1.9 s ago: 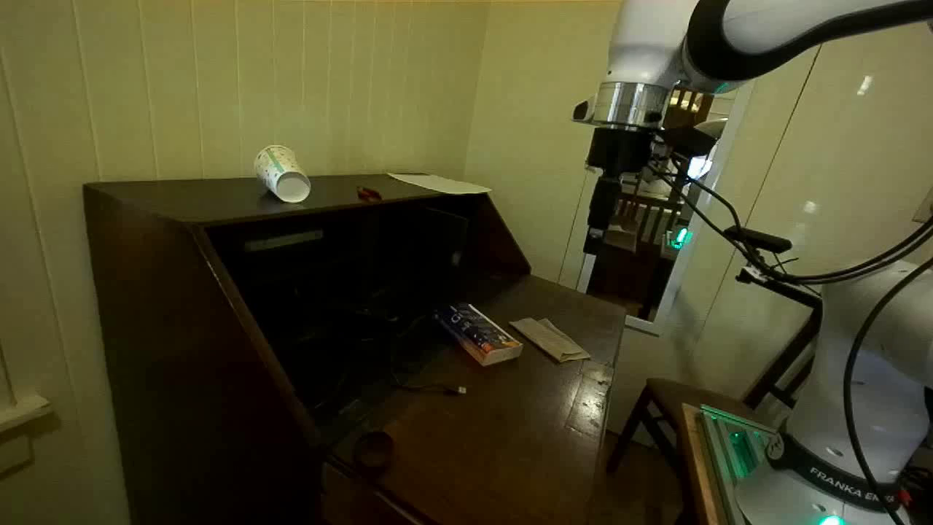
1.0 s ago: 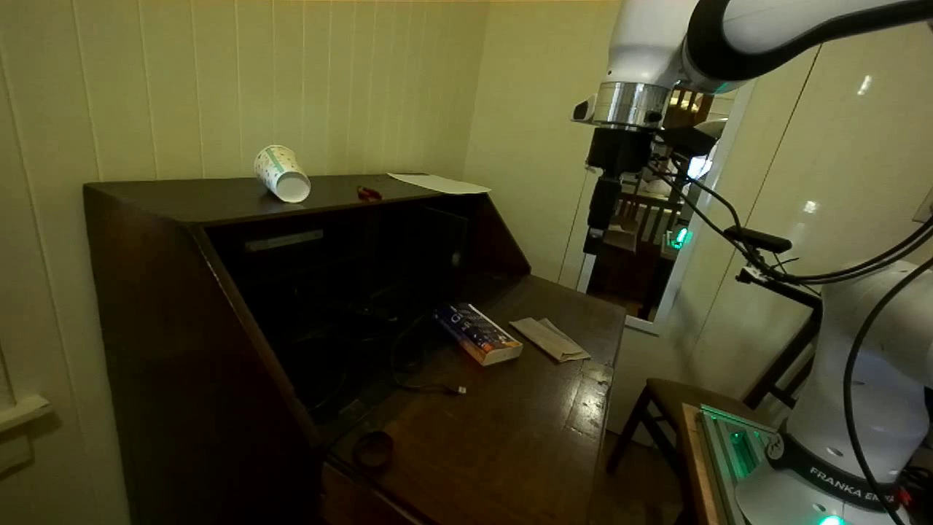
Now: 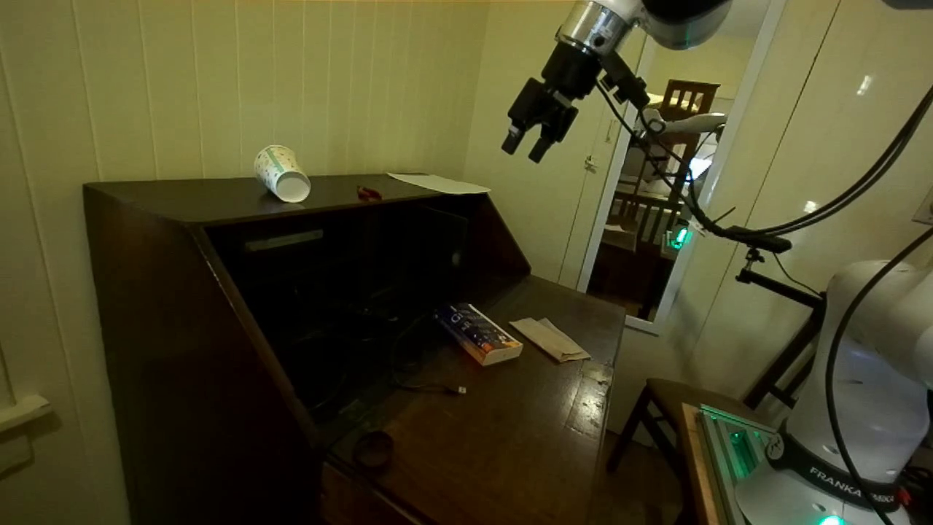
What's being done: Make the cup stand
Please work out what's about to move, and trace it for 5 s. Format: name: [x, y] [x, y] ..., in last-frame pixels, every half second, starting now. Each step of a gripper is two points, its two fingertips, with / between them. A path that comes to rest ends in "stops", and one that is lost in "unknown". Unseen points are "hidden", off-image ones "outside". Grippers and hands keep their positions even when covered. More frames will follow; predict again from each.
gripper: [533, 158]/[508, 151] [492, 99]/[458, 76] [482, 92]/[447, 67] [459, 81]/[423, 54] [415, 111]/[376, 92] [407, 117]/[367, 101] [387, 139]/[346, 125] [367, 153]/[326, 142] [358, 155]/[315, 143] [348, 165]/[303, 159] [340, 165]/[295, 160]

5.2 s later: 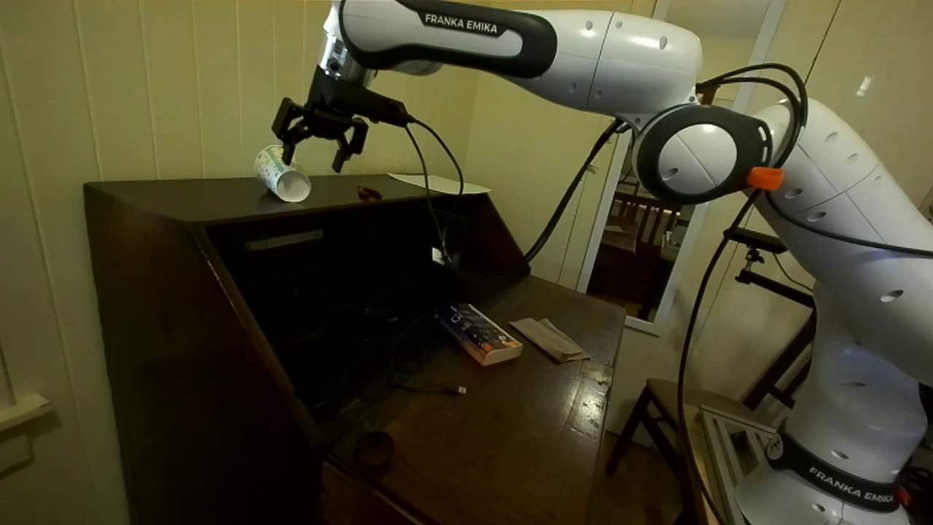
gripper: [340, 167]/[294, 161] [330, 180]/[283, 171] [326, 181]/[277, 175] [329, 183]/[281, 180] [327, 186]/[280, 183] [317, 187]/[284, 185] [299, 162]/[266, 160] [300, 147]/[266, 143] [288, 120]/[252, 108] [284, 112]/[246, 97] [291, 117]/[254, 105]

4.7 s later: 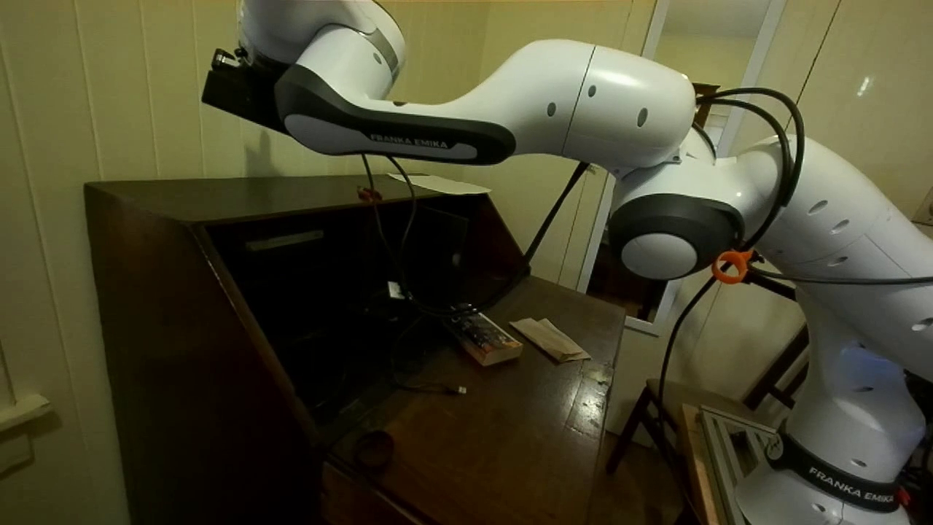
patterned paper cup: hidden hidden hidden hidden hidden hidden [258, 83] [277, 79] [286, 75] [237, 69] [188, 63]
gripper: [285, 113]/[248, 99] [304, 121]/[266, 111] [327, 120]/[290, 117] [314, 127]/[276, 126] [308, 127]/[270, 127] [309, 116]/[270, 118] [297, 122]/[258, 127] [298, 126]/[260, 131] [325, 112]/[288, 116] [241, 97]/[195, 103] [220, 100]/[172, 108]

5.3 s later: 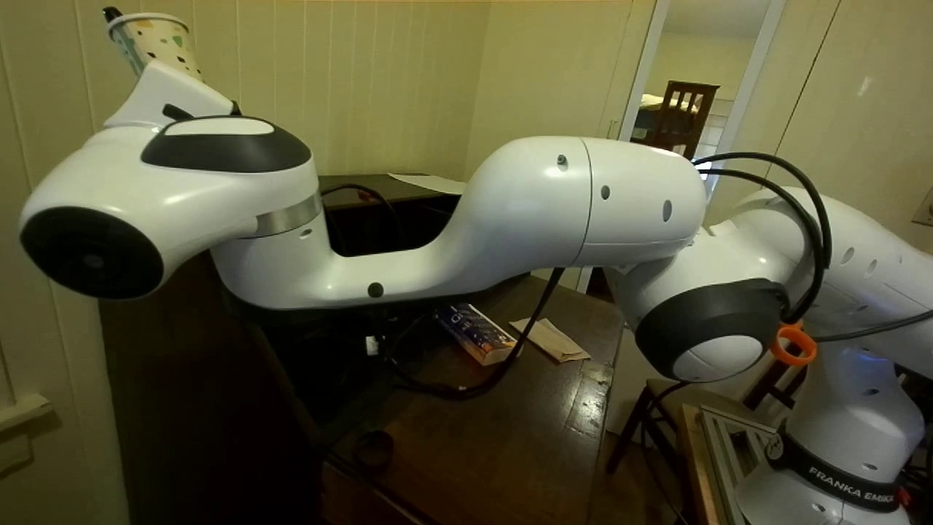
patterned paper cup: [162, 60] [121, 60] [132, 78] [147, 98] [162, 118] [203, 133] [228, 140] [236, 140] [230, 143] [267, 140] [280, 140]
gripper: [218, 103]/[169, 111] [182, 96]/[124, 100] [190, 115]/[128, 109] [191, 128]/[130, 123] [200, 153]/[141, 145] [239, 169]/[188, 162] [261, 174]/[215, 168] [268, 174]/[223, 167] [259, 174]/[214, 166] [292, 175]/[250, 167] [308, 174]/[268, 167]

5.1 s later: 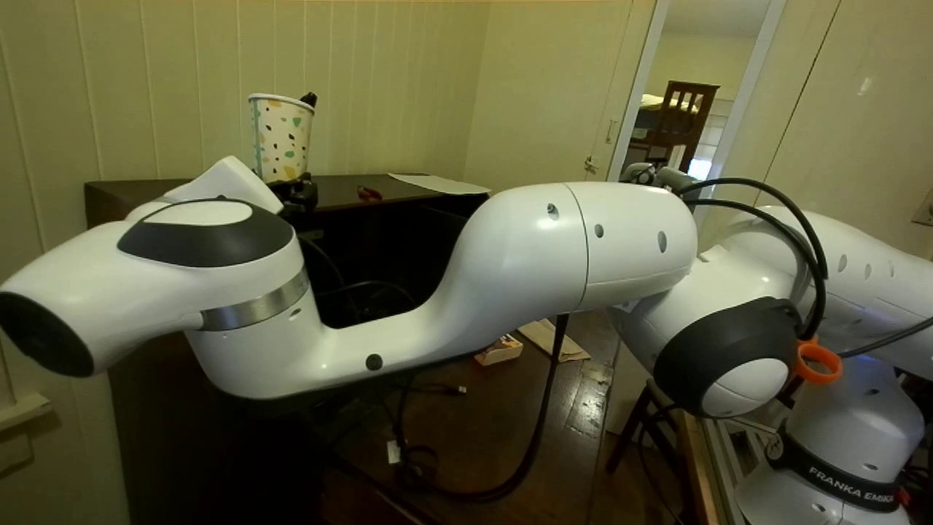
patterned paper cup: [281, 140] [242, 137] [225, 137] [220, 138] [215, 140] [220, 141] [221, 143] [240, 142] [269, 141] [267, 142] [249, 145]
gripper: [308, 174]/[268, 167] [285, 172]/[241, 166] [232, 173]/[178, 168] [233, 181]/[179, 176] [247, 173]/[200, 169] [258, 173]/[213, 168] [253, 175]/[207, 169] [255, 174]/[209, 167] [292, 176]/[250, 167] [292, 176]/[251, 167] [276, 180]/[233, 170]

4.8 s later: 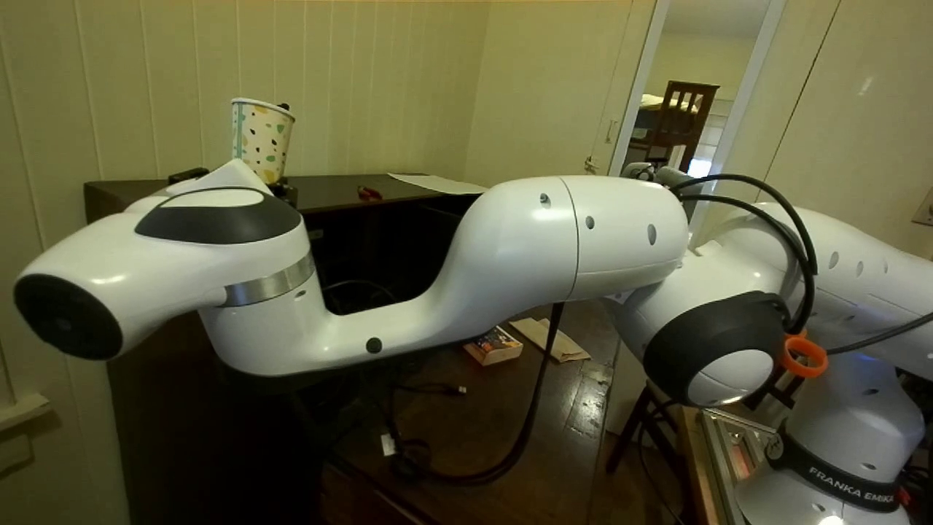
patterned paper cup: [261, 143] [232, 148] [211, 152] [208, 155] [206, 159] [200, 159] [193, 158] [190, 157] [183, 161] [174, 166] [171, 169]
gripper: [285, 178]/[243, 168] [259, 183]/[214, 174] [241, 187]/[193, 180] [239, 190]/[192, 183] [236, 194]/[189, 188] [233, 194]/[185, 189] [227, 193]/[178, 190] [226, 192]/[177, 190] [220, 192]/[171, 191] [207, 202]/[156, 200] [208, 202]/[157, 200]

